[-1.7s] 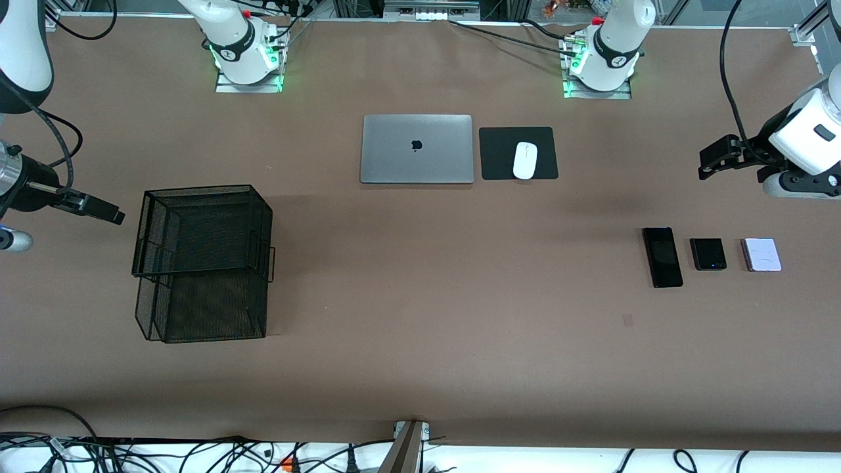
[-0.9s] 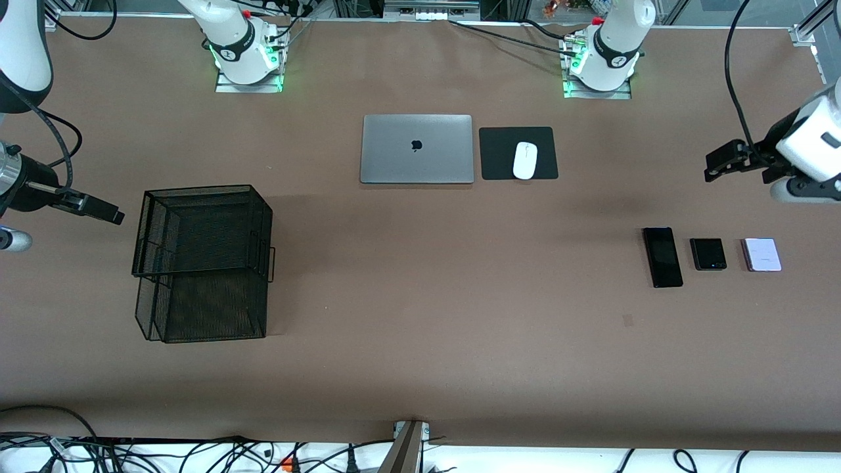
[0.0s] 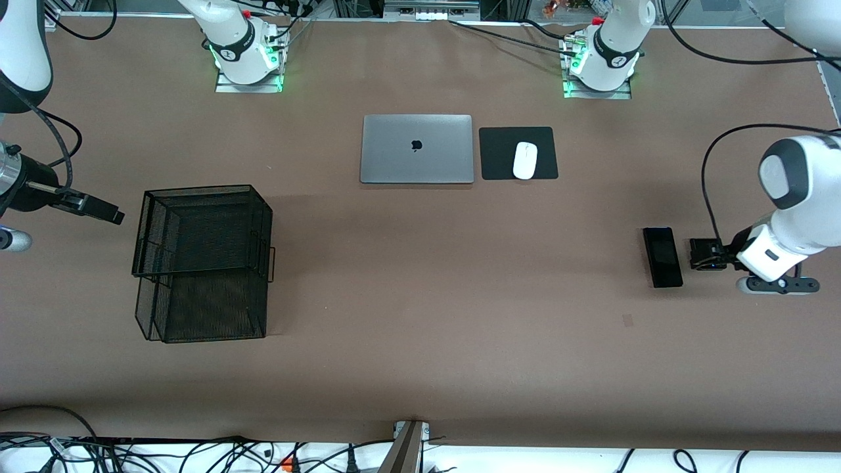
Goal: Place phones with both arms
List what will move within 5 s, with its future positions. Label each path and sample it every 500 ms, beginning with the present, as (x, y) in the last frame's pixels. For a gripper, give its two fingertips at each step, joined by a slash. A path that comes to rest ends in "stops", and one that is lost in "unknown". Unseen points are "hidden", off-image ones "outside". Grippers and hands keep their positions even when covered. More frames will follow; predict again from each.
long black smartphone: (662, 258) (662, 258) (662, 258) (662, 258) (664, 259) (668, 261) (672, 264) (663, 271) (584, 272) hidden (415, 254)
robot's left gripper: (693, 265)/(733, 266) (666, 277)/(701, 275) (653, 277)/(685, 272) (646, 271)/(677, 266) (644, 264)/(675, 258) (648, 263)/(673, 258) (653, 266)/(678, 259) (659, 276)/(685, 268) (565, 281)/(591, 273) (474, 267)/(502, 261) (417, 250)/(445, 248)

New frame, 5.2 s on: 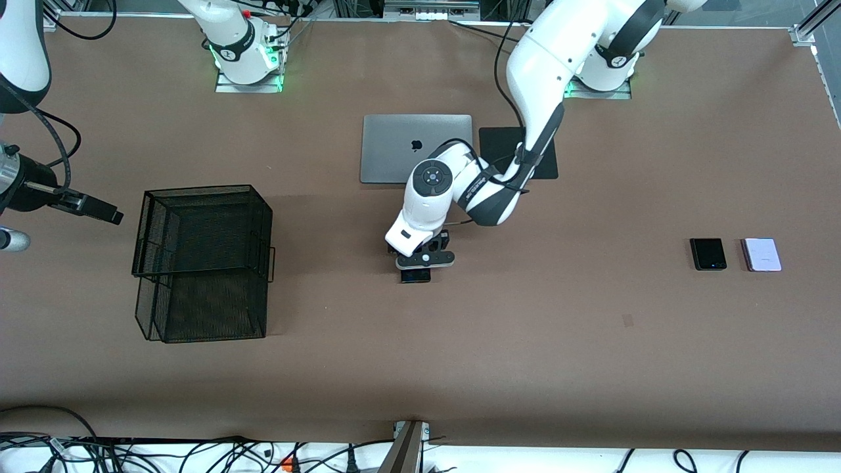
long black smartphone: (415, 254) (413, 254) (413, 254) (413, 254) (413, 254) (413, 254) (413, 254) (413, 254) (413, 254) (411, 255) (392, 271)
robot's left gripper: (400, 253)/(428, 251) (397, 255)/(424, 253) (398, 263)/(432, 259) (460, 268)/(498, 261) (548, 274)/(587, 273) (660, 284)/(702, 289) (711, 283)/(753, 288) (709, 276)/(743, 274) (693, 270)/(725, 266) (693, 265)/(724, 261) (702, 259)/(733, 256)
robot's right gripper: (75, 207)/(118, 219) (75, 207)/(118, 219) (74, 207)/(116, 220) (99, 208)/(142, 217) (263, 216)/(305, 222) (363, 241)/(401, 241) (384, 249)/(418, 248) (392, 250)/(426, 250) (394, 251)/(427, 251) (397, 253)/(424, 253) (387, 264)/(415, 265)

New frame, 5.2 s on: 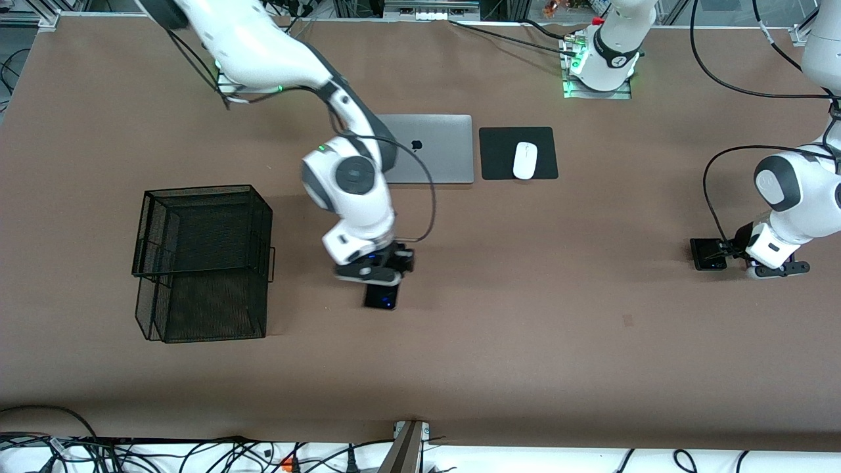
long black smartphone: (385, 277) (272, 273) (157, 248) (136, 234) (153, 232) (166, 234) stops
black folded flip phone: (708, 254) (708, 254) (708, 254) (709, 254) (709, 255) (695, 271) (622, 279) hidden hidden hidden hidden
robot's left gripper: (701, 258)/(732, 255) (698, 258)/(729, 255) (695, 256)/(727, 254) (693, 256)/(723, 255) (696, 257)/(722, 256) (689, 272)/(717, 270) (608, 284)/(637, 281) (503, 270)/(533, 264) (434, 255)/(462, 252) (413, 260)/(442, 258) (410, 261)/(439, 259)
robot's right gripper: (369, 272)/(399, 276) (256, 267)/(292, 278) (140, 239)/(179, 250) (112, 214)/(146, 223) (142, 222)/(174, 224) (150, 234)/(183, 233) (155, 234)/(187, 233) (143, 236)/(183, 236) (111, 232)/(155, 232) (101, 226)/(147, 228) (117, 226)/(162, 231)

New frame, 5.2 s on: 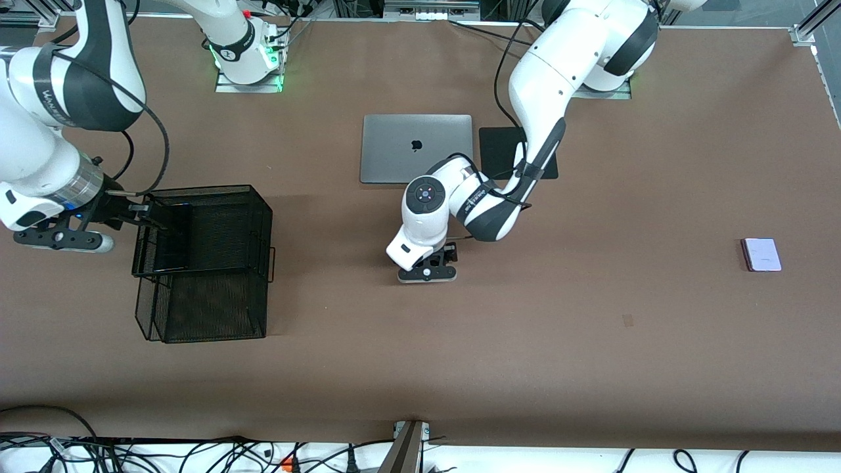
black folded flip phone: hidden (426, 260) (426, 260) (426, 260) (426, 260) (426, 260) (426, 260) (424, 262) (416, 266) (327, 258) (237, 250)
robot's left gripper: (407, 264)/(441, 263) (460, 285)/(498, 282) (567, 281)/(608, 283) (694, 278)/(739, 286) (778, 274)/(825, 279) (784, 272)/(828, 273) (772, 273)/(809, 268) (762, 270)/(796, 264) (747, 263)/(781, 261) (749, 258)/(784, 258) (749, 256)/(783, 256)
robot's right gripper: (122, 226)/(167, 231) (156, 225)/(201, 230) (285, 219)/(328, 223) (375, 249)/(414, 252) (404, 255)/(439, 256) (410, 252)/(444, 253) (409, 254)/(443, 254) (408, 255)/(441, 255) (404, 263)/(432, 263) (309, 259)/(344, 268) (175, 231)/(211, 240)

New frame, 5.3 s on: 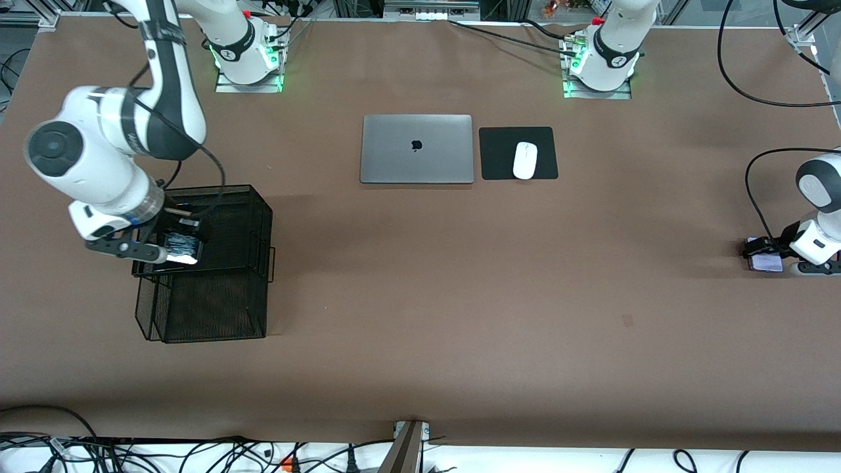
black folded flip phone: (184, 246) (203, 242) (214, 239) stops
lilac folded flip phone: (765, 255) (764, 257) (770, 267) (709, 293) (604, 295) (514, 276) hidden hidden hidden (428, 263) (428, 263)
robot's left gripper: (747, 255)/(781, 255) (747, 258)/(776, 256) (751, 267)/(781, 265) (696, 298)/(727, 294) (584, 302)/(614, 294) (487, 276)/(518, 269) (422, 262)/(453, 260) (412, 264)/(441, 262) (416, 271)/(451, 267) (496, 292)/(537, 285) (653, 302)/(700, 296)
robot's right gripper: (171, 232)/(204, 238) (195, 237)/(226, 236) (201, 232)/(232, 232) (188, 235)/(225, 236) (156, 230)/(195, 232) (154, 227)/(194, 233) (172, 226)/(211, 236) (193, 227)/(233, 237) (192, 227)/(232, 238) (248, 214)/(288, 226) (381, 237)/(419, 242)

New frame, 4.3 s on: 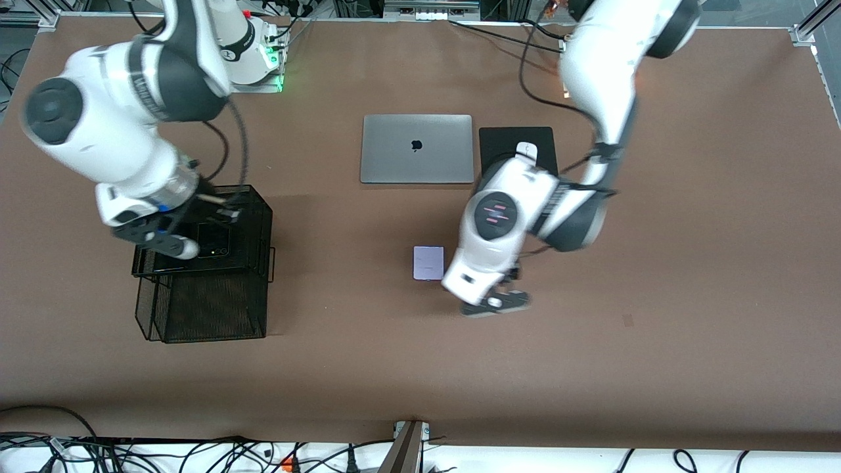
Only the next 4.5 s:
lilac folded flip phone: (428, 263) (428, 263) (428, 263) (428, 263) (428, 263) (405, 267) (364, 274) (323, 281) (264, 286) (201, 290)
robot's left gripper: (459, 288)/(498, 281) (607, 302)/(652, 296) (713, 299)/(763, 296) (807, 280)/outside (788, 235)/outside (756, 184)/(816, 188) (728, 174)/(784, 180) (733, 163)/(791, 169) (730, 163)/(788, 169) (723, 177)/(781, 184)
robot's right gripper: (213, 221)/(252, 234) (351, 221)/(391, 229) (399, 258)/(434, 259) (406, 266)/(440, 265) (411, 266)/(445, 263) (410, 268)/(444, 265) (412, 271)/(441, 269) (325, 281)/(362, 283) (138, 285)/(176, 287) (166, 287)/(196, 291)

